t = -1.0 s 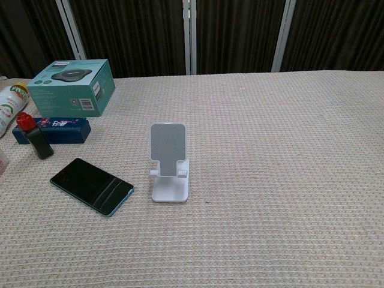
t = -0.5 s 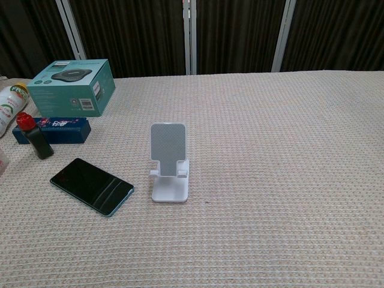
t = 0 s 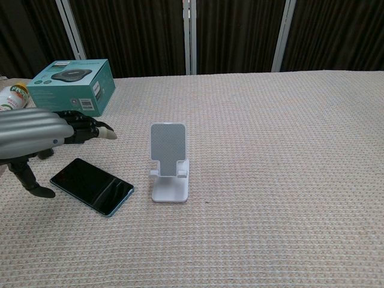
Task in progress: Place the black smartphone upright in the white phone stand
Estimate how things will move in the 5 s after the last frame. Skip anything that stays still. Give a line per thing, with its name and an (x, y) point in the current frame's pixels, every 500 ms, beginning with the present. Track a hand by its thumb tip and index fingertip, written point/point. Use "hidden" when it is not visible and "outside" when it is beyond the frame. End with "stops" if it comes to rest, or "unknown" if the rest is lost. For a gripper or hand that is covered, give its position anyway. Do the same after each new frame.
black smartphone: (92, 187) (92, 187) (88, 179) (93, 128) (129, 101) (152, 111) (162, 120) (165, 126) stops
five-fingered robot hand: (53, 195)/(115, 137) (76, 209)/(126, 172) (79, 200)/(118, 167) (81, 148)/(124, 117) (116, 123)/(164, 115) (136, 133)/(186, 137) (144, 142)/(194, 150) (143, 147)/(197, 157) (142, 146)/(221, 157) (110, 60)/(153, 0) outside

